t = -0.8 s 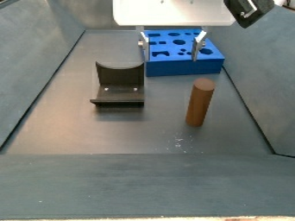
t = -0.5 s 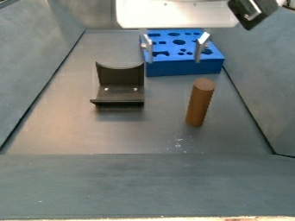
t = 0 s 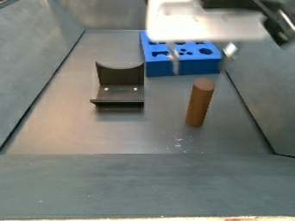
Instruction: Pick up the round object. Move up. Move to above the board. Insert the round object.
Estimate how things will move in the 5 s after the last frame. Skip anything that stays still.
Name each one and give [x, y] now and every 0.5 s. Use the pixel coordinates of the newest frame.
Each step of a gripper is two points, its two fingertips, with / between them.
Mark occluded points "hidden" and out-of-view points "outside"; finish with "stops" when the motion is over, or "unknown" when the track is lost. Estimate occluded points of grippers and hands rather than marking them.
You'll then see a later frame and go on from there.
gripper: [183, 76]/[222, 75] [186, 87]/[228, 87] [197, 95]/[215, 95] stops

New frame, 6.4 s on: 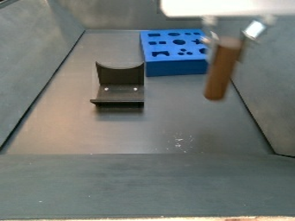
brown cylinder: [223, 68] [197, 42] [181, 22] [169, 7] [161, 1] [167, 6] [172, 11] [176, 17] [179, 23] [180, 27] [181, 30]
gripper: [209, 56]/[231, 56] [186, 31]/[204, 30] [171, 10]/[187, 10] outside outside outside [167, 2]/[179, 2] [170, 12]/[182, 11] [174, 18]/[186, 18] [175, 19]/[187, 19] [175, 23]/[186, 22]

